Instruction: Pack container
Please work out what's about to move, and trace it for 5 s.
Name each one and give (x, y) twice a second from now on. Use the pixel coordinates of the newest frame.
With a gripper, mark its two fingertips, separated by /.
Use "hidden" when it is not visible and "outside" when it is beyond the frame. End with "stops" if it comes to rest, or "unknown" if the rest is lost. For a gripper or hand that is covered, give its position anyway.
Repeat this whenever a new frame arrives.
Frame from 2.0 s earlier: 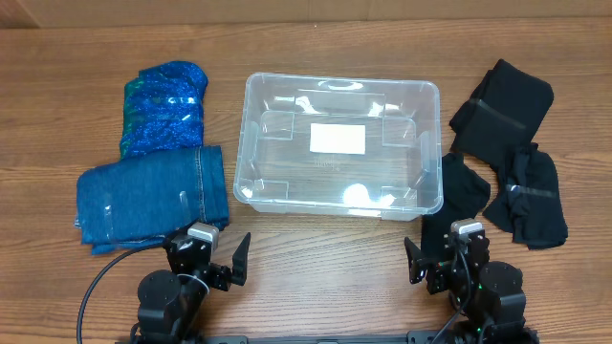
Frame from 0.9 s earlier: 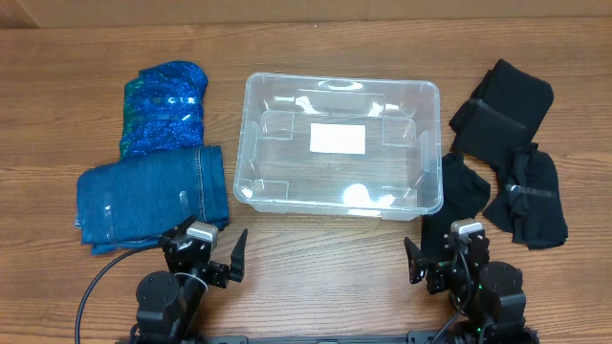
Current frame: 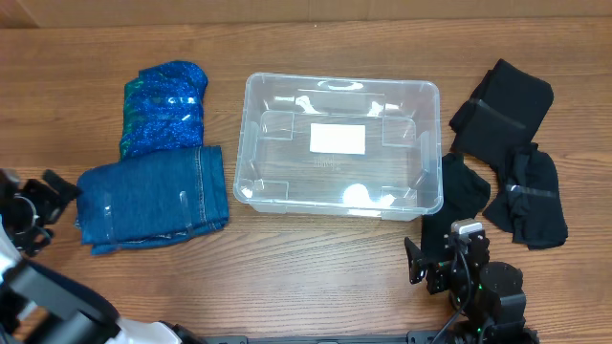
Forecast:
folded blue jeans: (152, 199) (132, 147) (236, 102) (349, 107) (343, 138) (341, 150) stops
sparkly blue garment: (165, 120) (168, 120) (169, 120) (169, 120) (169, 120) (180, 112) (223, 94) (305, 144) (302, 149) stops
left gripper: (50, 172)/(78, 193) (64, 129)/(78, 141) (193, 82)/(199, 90) (264, 77)/(270, 87) (181, 102)/(186, 114) (167, 100)/(169, 108) (215, 68)/(215, 78) (309, 112)/(302, 124) (313, 140)/(301, 141) (307, 131)/(294, 130) (255, 112)/(248, 116)

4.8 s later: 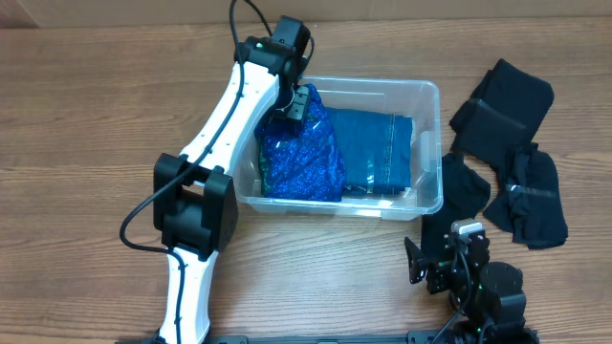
clear plastic bin: (338, 144) (338, 144) (338, 144) (332, 144) (319, 142) (307, 141) stops
folded blue jeans: (341, 150) (341, 150) (341, 150) (337, 149) (326, 148) (316, 146) stops
sparkly blue garment: (300, 146) (297, 144) (296, 143) (291, 143) (279, 141) (268, 140) stops
small black garment: (452, 206) (452, 206) (452, 206) (452, 206) (452, 206) (451, 207) (399, 152) (345, 138) (331, 153) stops
taped black garment bundle: (529, 197) (529, 197) (529, 197) (529, 197) (529, 197) (529, 197) (529, 197) (529, 197) (529, 197) (507, 188) (453, 167)
left gripper: (302, 122)/(289, 120) (183, 97)/(186, 110) (143, 88)/(151, 107) stops
right gripper: (406, 239)/(461, 227) (409, 222)/(462, 212) (417, 214)/(466, 203) (427, 164)/(451, 163) (455, 149)/(469, 167) (469, 181)/(478, 191) (415, 159)/(417, 146) (374, 127)/(377, 106) (462, 161)/(456, 130) (534, 190)/(520, 155) (469, 168)/(461, 142)

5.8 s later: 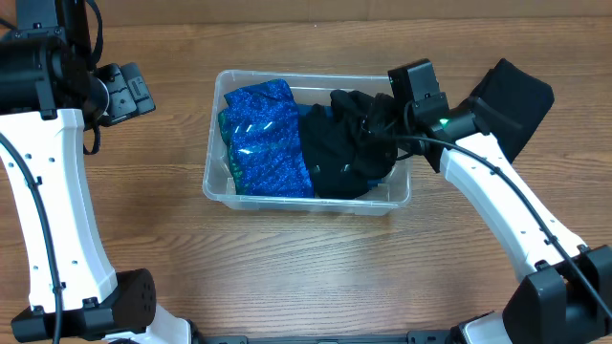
large folded black garment: (501, 114) (501, 114) (501, 114) (501, 114) (488, 104) (411, 89) (346, 127) (351, 143) stops
right gripper: (365, 132)/(367, 120) (356, 130)/(361, 117) (488, 131)/(479, 101) (544, 133)/(535, 102) (508, 123)/(510, 108) (429, 94)/(432, 79) (362, 114)/(363, 95) (357, 129)/(358, 104) (352, 128)/(352, 97) (485, 145)/(499, 101) (470, 167)/(530, 179)

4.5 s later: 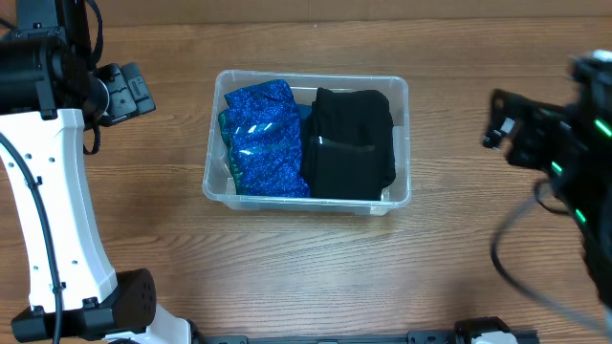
left gripper: (143, 88)/(151, 107) (143, 88)/(151, 107) (143, 88)/(151, 107) (138, 87)/(151, 104) (97, 79)/(146, 80) (130, 171)/(199, 171) (159, 224)/(221, 219) stops
right gripper: (486, 143)/(495, 96) (472, 164)/(532, 177) (449, 199)/(498, 209) stops

